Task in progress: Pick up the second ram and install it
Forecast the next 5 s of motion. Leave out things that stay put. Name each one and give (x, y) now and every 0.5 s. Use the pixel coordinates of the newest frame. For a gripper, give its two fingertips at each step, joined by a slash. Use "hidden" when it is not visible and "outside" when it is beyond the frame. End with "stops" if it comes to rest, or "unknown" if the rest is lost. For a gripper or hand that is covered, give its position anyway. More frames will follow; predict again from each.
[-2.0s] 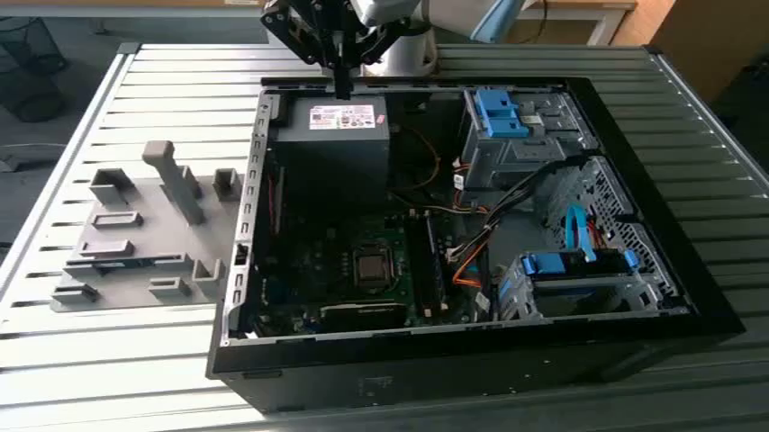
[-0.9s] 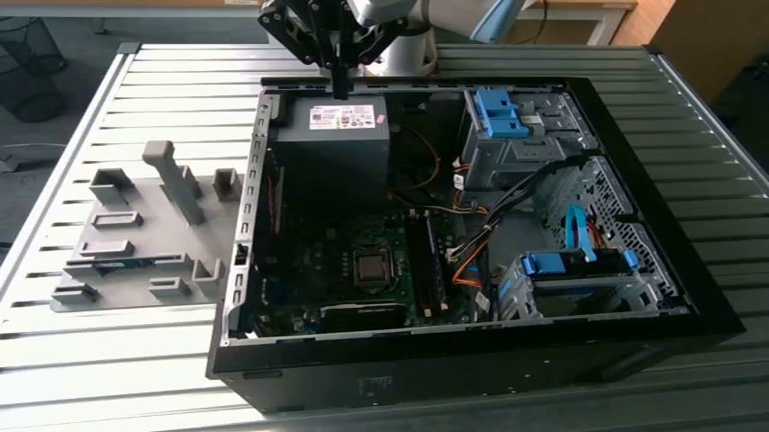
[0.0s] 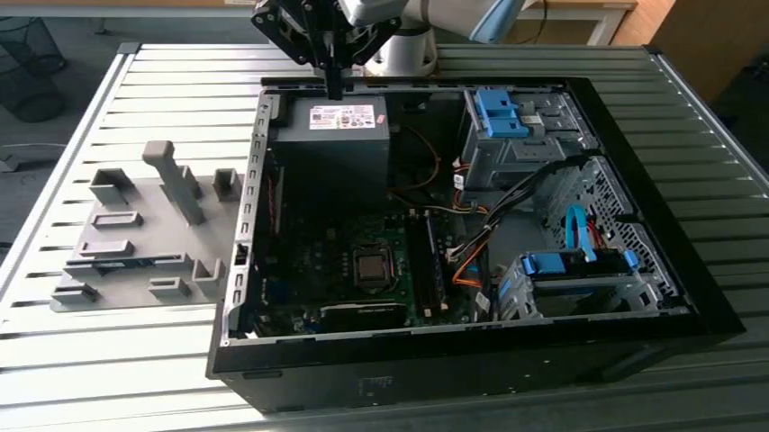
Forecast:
gripper: (338, 103)/(337, 103) (335, 103)/(334, 103) (333, 103)/(332, 103) (330, 103)/(330, 103) (328, 103)/(328, 103) (326, 104)/(325, 104) (324, 104)/(323, 104) (321, 104)/(321, 104) (318, 104)/(317, 104) (315, 104)/(314, 104) (311, 105)/(311, 105)

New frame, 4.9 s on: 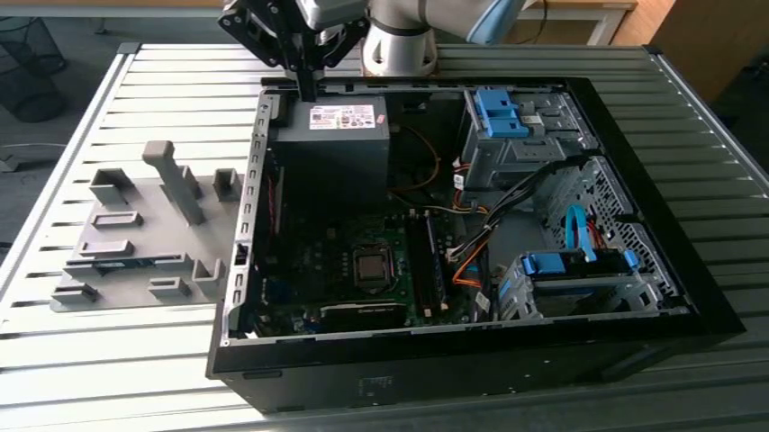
gripper: (312, 105)/(311, 105) (309, 105)/(308, 105) (305, 105)/(305, 105) (302, 105)/(301, 105) (298, 105)/(297, 105) (294, 105)/(293, 105) (290, 106)/(290, 106) (286, 106)/(286, 106) (283, 106)/(282, 106) (279, 106)/(278, 106) (275, 107)/(274, 107)

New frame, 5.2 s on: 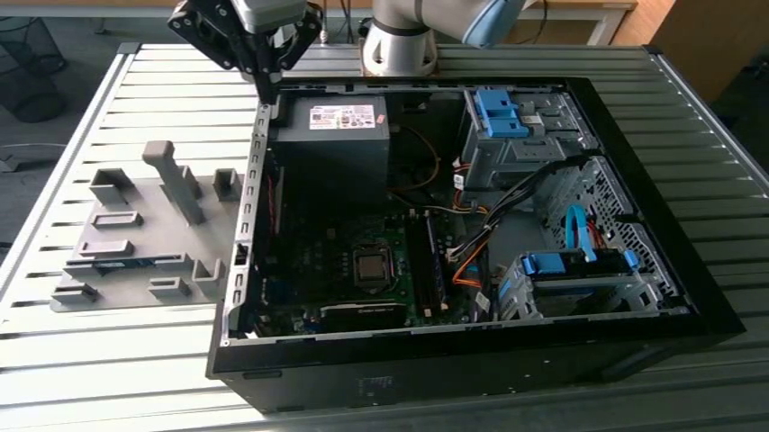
gripper: (273, 107)/(272, 107) (269, 107)/(268, 107) (268, 107)/(267, 107) (266, 107)/(266, 107) (263, 107)/(262, 107) (259, 107)/(258, 107) (255, 107)/(255, 107) (252, 107)/(251, 107) (248, 107)/(248, 107) (245, 107)/(244, 107) (242, 107)/(241, 107)

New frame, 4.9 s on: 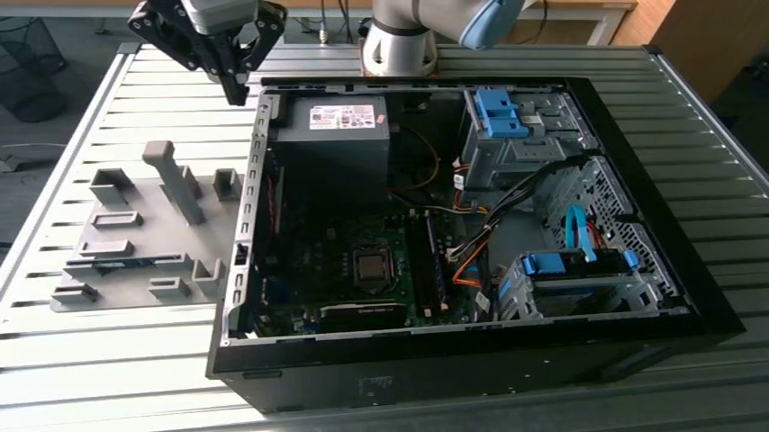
gripper: (242, 107)/(242, 107) (239, 107)/(238, 107) (235, 108)/(235, 108) (231, 108)/(231, 108) (225, 108)/(224, 108) (218, 108)/(218, 108) (212, 108)/(212, 108) (207, 108)/(206, 108) (202, 109)/(201, 109) (196, 109)/(195, 109) (191, 109)/(190, 109)

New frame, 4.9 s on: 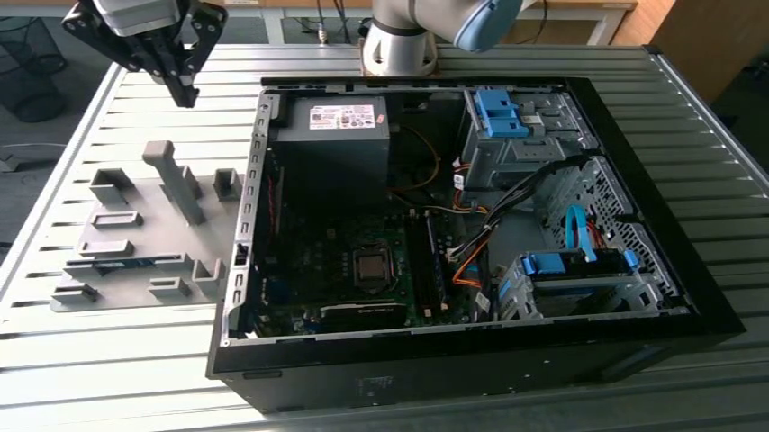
gripper: (192, 109)/(191, 109) (187, 109)/(186, 109) (182, 109)/(181, 109) (176, 110)/(175, 110) (171, 110)/(170, 110) (165, 110)/(164, 110) (159, 110)/(158, 110) (153, 110)/(152, 110) (147, 110)/(146, 110) (140, 111)/(140, 111) (130, 111)/(129, 111)

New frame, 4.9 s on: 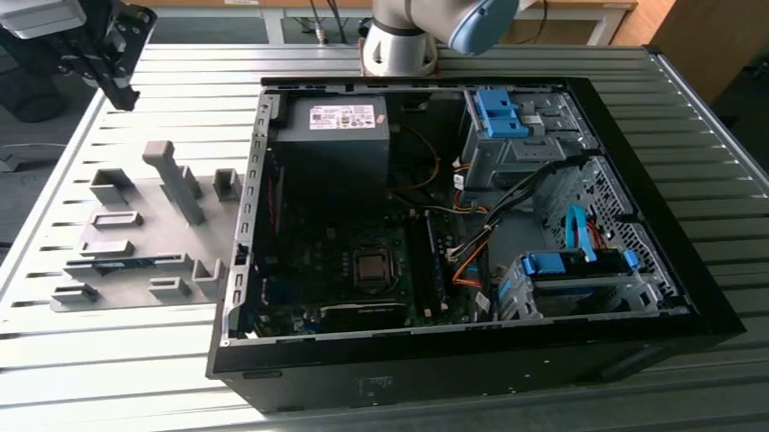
gripper: (132, 111)/(131, 111) (120, 113)/(120, 113) (111, 121)/(111, 121) (105, 130)/(105, 130) (99, 140)/(98, 140) (93, 150)/(92, 150) (86, 159)/(85, 159) (78, 165)/(78, 165) stops

